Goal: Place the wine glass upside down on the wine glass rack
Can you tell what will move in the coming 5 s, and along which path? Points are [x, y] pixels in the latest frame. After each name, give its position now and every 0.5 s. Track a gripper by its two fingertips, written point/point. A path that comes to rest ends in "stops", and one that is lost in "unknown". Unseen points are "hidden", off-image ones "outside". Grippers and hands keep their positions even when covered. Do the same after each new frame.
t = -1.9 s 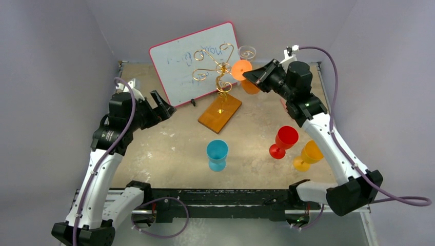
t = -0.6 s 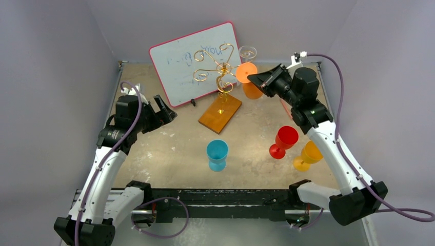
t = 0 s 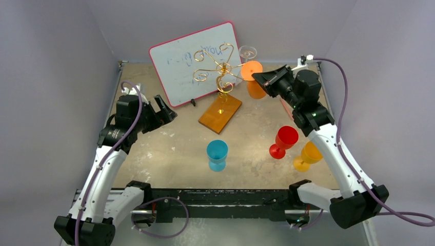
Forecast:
orange wine glass: [255, 82] [253, 90] [250, 90] [247, 88] stops
robot's right gripper: [254, 75]/[254, 75] [251, 71]/[253, 73] [250, 68]/[254, 74] [250, 67]/[257, 75] [253, 69]/[262, 79] [258, 83]/[274, 89] [260, 102]/[276, 103] [228, 136]/[240, 129] [208, 159]/[214, 150] [209, 161]/[213, 154] [209, 159]/[210, 157]

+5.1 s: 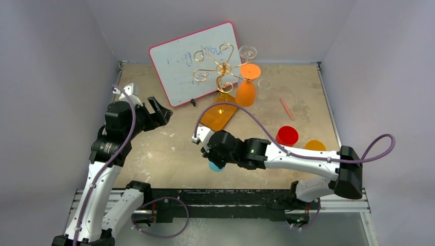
blue wine glass: [217, 154] [212, 146] [208, 130] [205, 128] [201, 131] [198, 133] [197, 133] [192, 125] [174, 104] [154, 80] [155, 59]
robot's left gripper: [154, 116]/[171, 111] [159, 113]/[174, 118] [166, 120]/[178, 139] [172, 130]/[179, 150] [176, 136]/[181, 156] [178, 142]/[180, 158] [179, 153]/[179, 154] [178, 153]/[179, 155] [173, 131]/[174, 132] [164, 99]/[165, 100] [162, 53]/[163, 53]
robot's right gripper: [210, 159]/[210, 158] [209, 149]/[210, 149] [209, 131]/[209, 131] [207, 128]/[208, 127] [205, 130]/[205, 130] [201, 130]/[201, 130] [201, 124]/[201, 123] [199, 117]/[209, 104] [213, 109]/[229, 92] [220, 104]/[239, 91] [224, 102]/[243, 88]

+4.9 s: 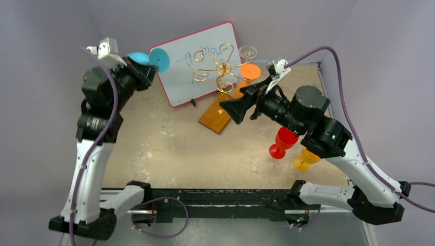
blue wine glass: [145, 62] [175, 52] [187, 49] [199, 46] [208, 49] [212, 50] [216, 53] [221, 55] [225, 53] [227, 51] [225, 50]
robot's left gripper: [156, 66]/[157, 66] [179, 46]/[179, 45] [186, 34]/[186, 33] [202, 39]/[203, 38] [209, 41]/[210, 41] [213, 44]/[214, 43] [217, 45]/[218, 45] [223, 47]/[224, 46] [225, 46]/[226, 45] stops
robot's right gripper: [221, 101]/[240, 88] [234, 101]/[251, 87] [236, 102]/[253, 87] [239, 101]/[257, 87] stops

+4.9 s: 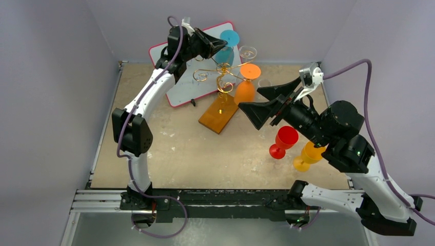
blue wine glass: [226, 50] [224, 50] [220, 52] [218, 58] [218, 61] [221, 61] [224, 62] stops
robot's left gripper: [226, 42]/[226, 42] [224, 43]/[224, 42] [222, 43]/[222, 42] [217, 45]/[218, 43] [212, 44]/[215, 39] [193, 43]/[204, 32] [170, 76]/[186, 68] [163, 114]/[181, 110] [168, 120]/[186, 121] stops
robot's right gripper: [240, 102]/[257, 88] [242, 103]/[259, 89] [243, 103]/[260, 89] [244, 103]/[261, 89] [243, 104]/[260, 90] [243, 109]/[261, 97] [243, 109]/[263, 106] [257, 115]/[277, 122] [262, 129]/[274, 134] [275, 131]/[286, 136] [276, 131]/[282, 134]

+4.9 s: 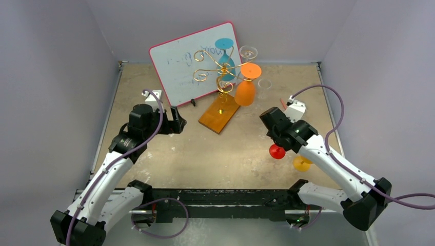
red wine glass: [284, 141] [282, 141] [273, 137] [253, 130] [235, 134] [218, 135] [210, 137] [208, 137] [208, 138] [203, 129] [190, 112]
robot's left gripper: [167, 120]/[185, 121] [167, 120]/[184, 121] [168, 118]/[184, 119] [170, 109]/[186, 116] [175, 115]/[187, 136] [181, 130]/[185, 154] [183, 140]/[184, 163] [186, 148]/[185, 160] [186, 152]/[186, 157] [186, 154]/[186, 156] [183, 145]/[184, 147]
robot's right gripper: [275, 130]/[283, 134] [277, 132]/[277, 132] [273, 128]/[273, 128] [257, 123]/[258, 123] [246, 131]/[246, 130] [230, 131]/[230, 130] [223, 130]/[223, 129] [221, 129]/[221, 129] [220, 130]/[220, 129] [219, 124]/[219, 121] [231, 121]/[236, 102]

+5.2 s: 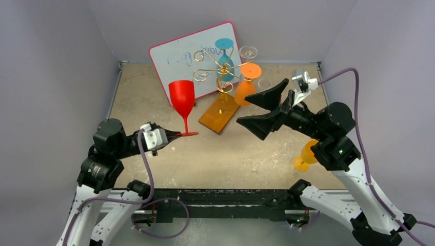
red wine glass: [183, 103] [157, 84] [169, 68] [188, 67] [194, 67] [198, 68] [199, 66] [200, 62] [200, 58] [198, 59] [195, 62]
robot's left gripper: [181, 133]/[182, 134] [172, 100]/[172, 101] [176, 70]/[177, 70] [192, 63]/[193, 62] [197, 60]/[197, 59] [200, 61]/[201, 60] [203, 62]/[203, 61] [204, 54]/[205, 54] [203, 51]/[203, 50] [201, 53]/[201, 52] [198, 53]/[199, 53]
robot's right gripper: [238, 117]/[245, 97] [243, 118]/[252, 99] [254, 125]/[262, 104] [257, 126]/[267, 105] [256, 126]/[266, 105] [256, 125]/[267, 105] [256, 124]/[267, 104] [256, 124]/[267, 104] [256, 124]/[267, 104] [257, 124]/[267, 104] [251, 121]/[262, 104]

